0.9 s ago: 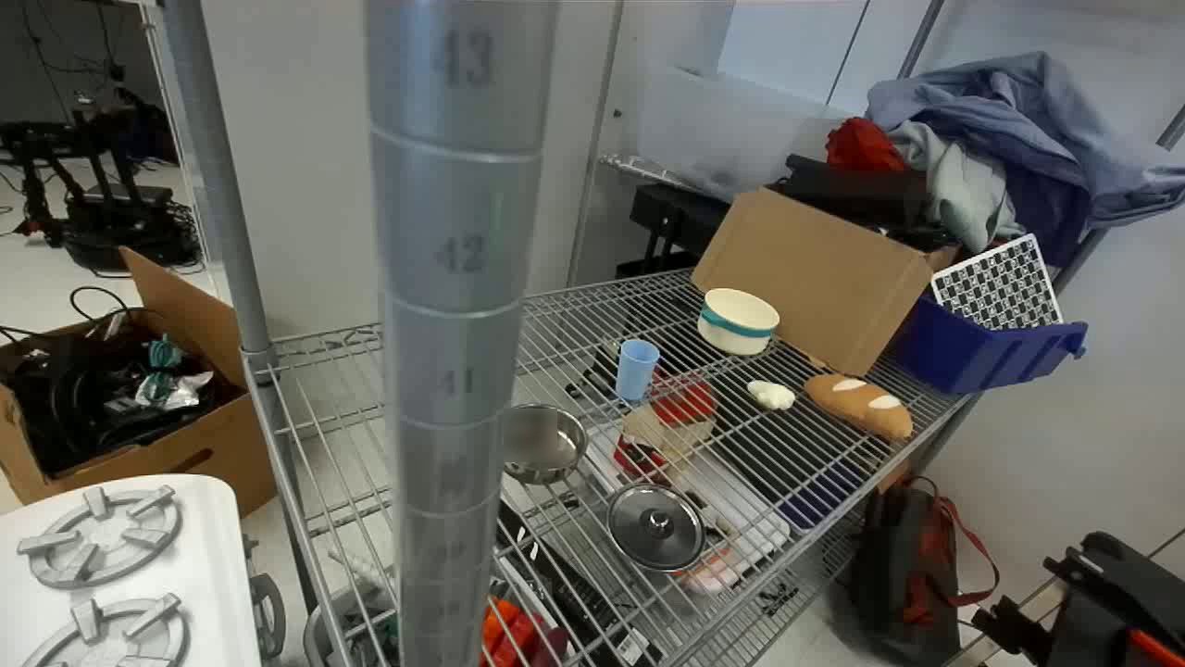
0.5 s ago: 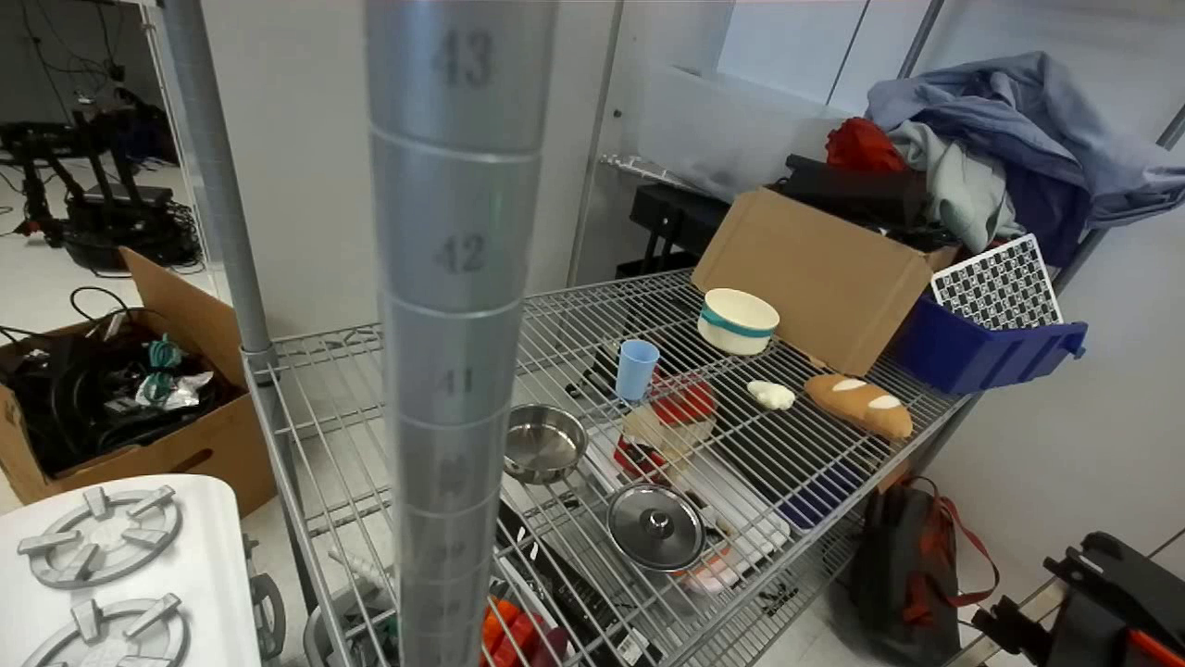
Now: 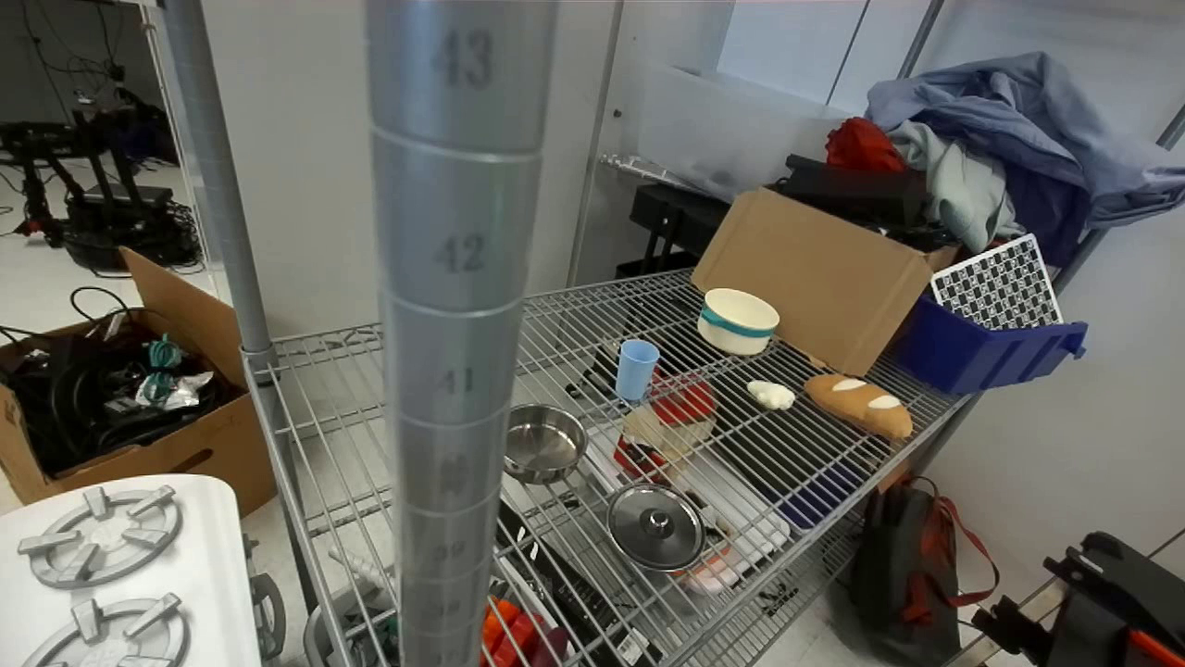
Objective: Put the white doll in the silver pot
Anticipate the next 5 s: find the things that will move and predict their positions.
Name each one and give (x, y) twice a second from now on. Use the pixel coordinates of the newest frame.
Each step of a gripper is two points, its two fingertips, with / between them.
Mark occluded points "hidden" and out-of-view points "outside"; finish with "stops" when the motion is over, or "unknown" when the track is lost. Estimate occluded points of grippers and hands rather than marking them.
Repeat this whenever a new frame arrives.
white plush doll: (770, 395) (770, 395) (770, 395) (770, 395) (770, 395) (770, 395) (764, 385) (747, 360) (730, 335) (669, 362) (592, 409)
gripper: outside (1067, 174)/(1007, 163) (960, 264)/(901, 261) (892, 318)/(838, 321) (847, 365)/(795, 373) (806, 381)/(757, 390) (772, 385)/(744, 390) (760, 374)/(758, 375) (744, 327)/(742, 327) (633, 331)/(630, 331) (570, 390)/(568, 390)

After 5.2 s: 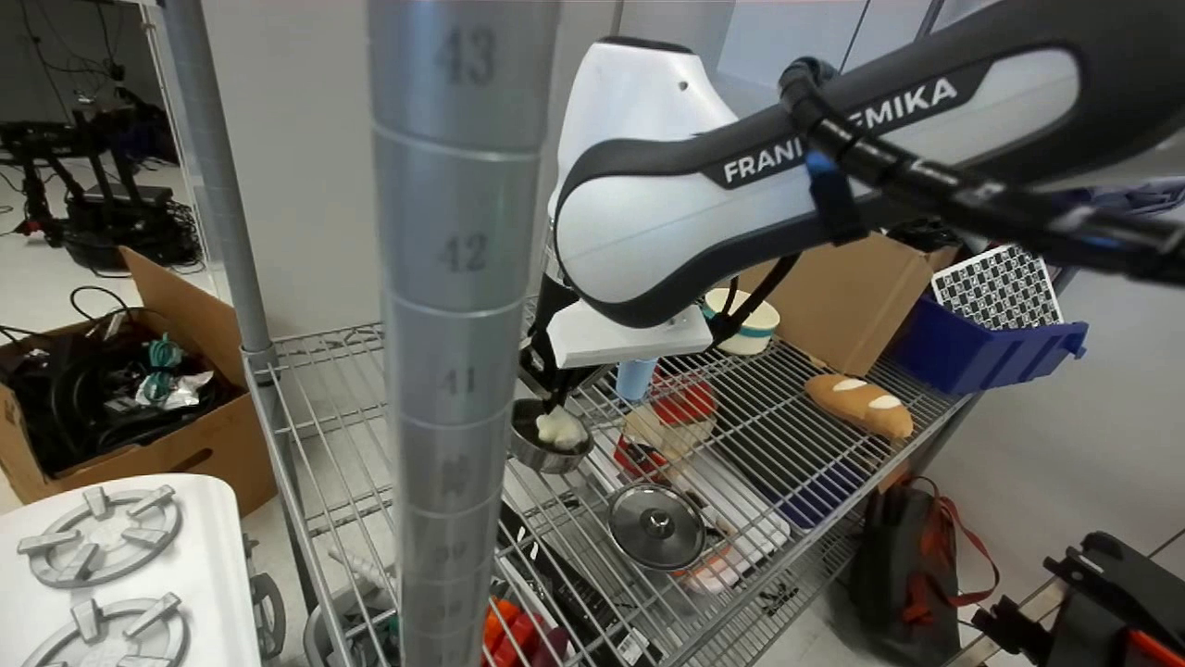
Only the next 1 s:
white plush doll: (561, 428) (543, 431) (526, 434)
gripper: (556, 406)/(553, 406) (525, 393)/(514, 395) (545, 372)/(487, 384)

